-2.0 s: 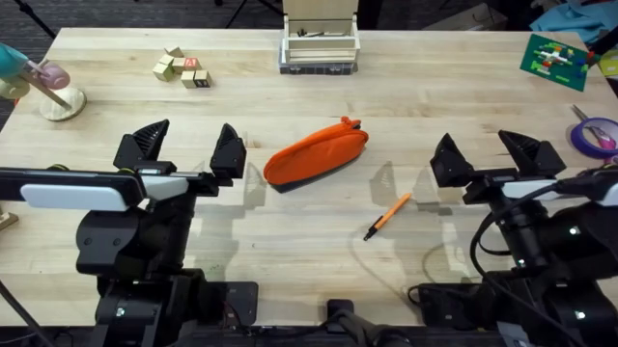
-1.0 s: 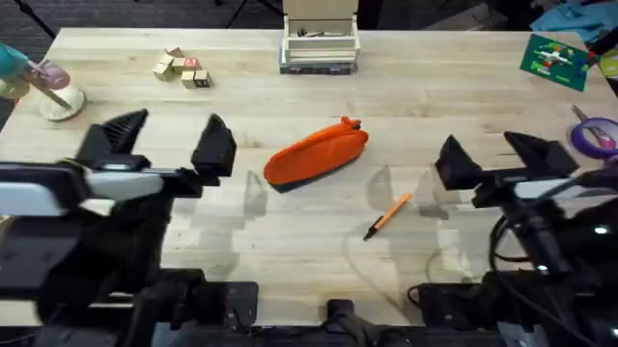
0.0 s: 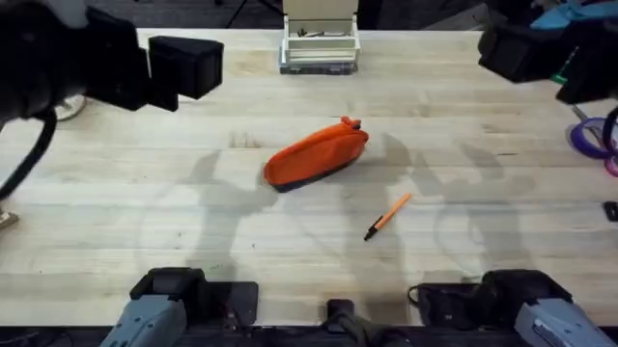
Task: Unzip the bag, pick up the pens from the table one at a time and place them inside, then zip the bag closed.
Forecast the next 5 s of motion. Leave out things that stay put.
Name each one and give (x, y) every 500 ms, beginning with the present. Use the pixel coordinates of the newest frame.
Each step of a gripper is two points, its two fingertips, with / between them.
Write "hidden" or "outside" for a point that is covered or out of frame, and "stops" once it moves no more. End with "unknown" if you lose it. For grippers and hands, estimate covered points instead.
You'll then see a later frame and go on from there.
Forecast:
robot's left gripper: (126, 18)/(206, 43) (206, 93)/(244, 149) (229, 98)/(247, 163) (232, 99)/(248, 164) (246, 117)/(256, 167) (266, 130)/(268, 169) (285, 141)/(284, 175) (289, 153)/(289, 161) stops
robot's right gripper: (489, 31)/(553, 27) (477, 32)/(536, 27) (477, 33)/(536, 27) (477, 33)/(536, 27) (477, 32)/(536, 27) (477, 33)/(536, 27) (477, 32)/(536, 27) (478, 31)/(537, 25) (468, 33)/(524, 27) (407, 64)/(442, 57) (369, 90)/(399, 82)

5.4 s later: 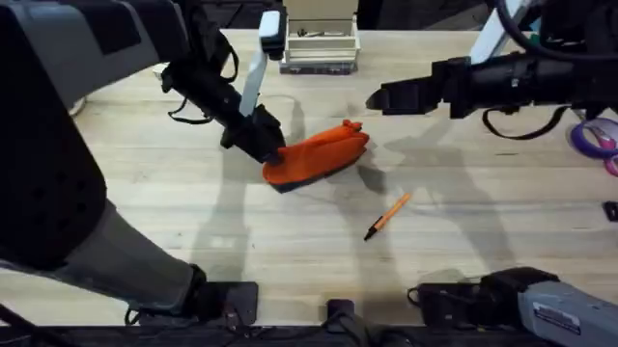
robot's right gripper: (369, 99)/(398, 93) (347, 112)/(375, 103) (338, 123)/(366, 118) (324, 126)/(352, 118) (334, 126)/(348, 122) (343, 123)/(343, 123) (344, 115)/(344, 115) (344, 110)/(344, 110) (348, 102)/(348, 102) (343, 104)/(377, 84) (352, 110)/(388, 85)

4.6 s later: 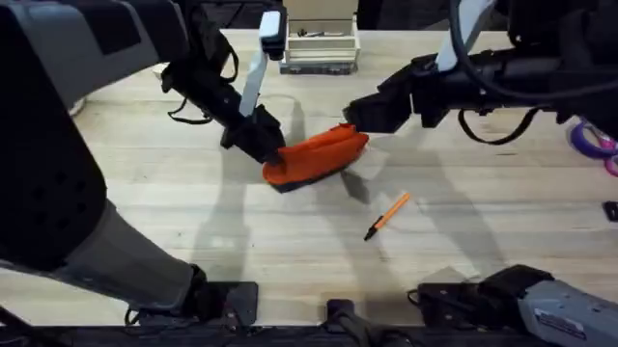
orange zippered pencil bag: (316, 157) (316, 157) (316, 157) (316, 157) (316, 157) (316, 157) (316, 157) (316, 156) (319, 153) (324, 148) (329, 144)
robot's right gripper: (344, 106)/(378, 84) (356, 113)/(392, 88) (353, 121)/(387, 98) (346, 128)/(379, 107) (333, 130)/(364, 111) (331, 135)/(361, 117) (336, 132)/(353, 121) (339, 126)/(347, 122) (341, 124)/(341, 123) (346, 108)/(346, 108) (348, 105)/(348, 105)

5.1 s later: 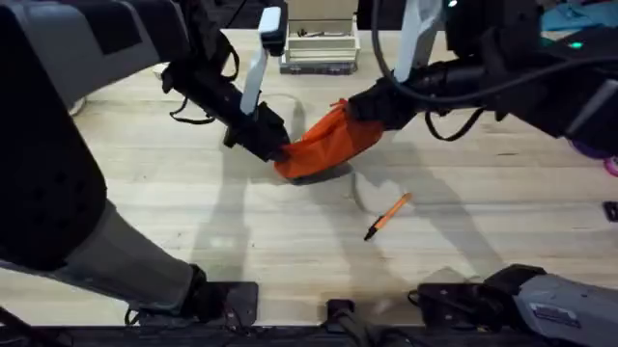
orange zippered pencil bag: (329, 143) (338, 123) (325, 144) (317, 157) stops
robot's right gripper: (349, 101)/(349, 101) (351, 67)/(354, 65) (341, 45)/(386, 12) (344, 52)/(389, 21) (333, 87)/(371, 70) (333, 92)/(372, 81) (330, 112)/(367, 102) (321, 121)/(357, 110) (324, 121)/(350, 114) (336, 123)/(343, 121) (341, 122)/(341, 122)

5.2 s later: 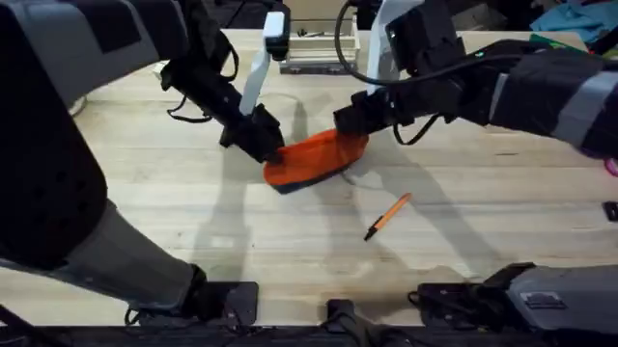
robot's left gripper: (288, 156)/(288, 156) (286, 157)/(286, 157) (286, 157)/(286, 157) (286, 157)/(286, 157) (283, 158)/(283, 158) (285, 156)/(285, 157) (288, 140)/(287, 172) (288, 140)/(287, 173) (283, 104)/(280, 139) (278, 88)/(280, 124) (270, 85)/(274, 124)
robot's right gripper: (338, 122)/(338, 122) (315, 126)/(315, 126) (291, 135)/(292, 135) (275, 140)/(275, 140) (264, 137)/(291, 126) (289, 137)/(321, 117) (308, 119)/(343, 90) (311, 123)/(347, 93) (316, 103)/(353, 62) (323, 111)/(349, 53) (324, 116)/(343, 54)

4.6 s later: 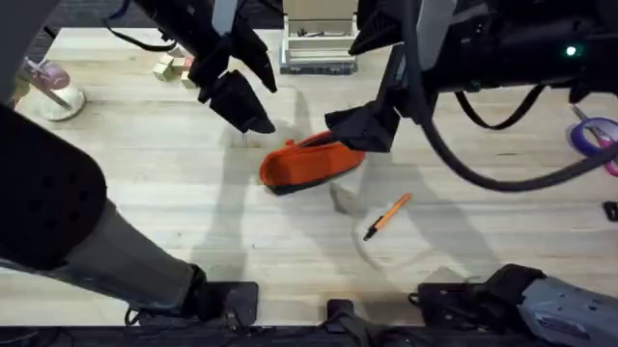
robot's left gripper: (278, 88)/(280, 124) (265, 81)/(271, 123) (247, 68)/(261, 122) (234, 109)/(247, 169) stops
robot's right gripper: (325, 113)/(348, 51) (324, 116)/(343, 53) (323, 113)/(342, 49) (327, 115)/(338, 45) (336, 113)/(339, 76) (334, 108)/(334, 107) (325, 126)/(325, 126) (321, 141)/(321, 141) (316, 142)/(316, 142) (313, 156)/(312, 145) (316, 172)/(310, 130)

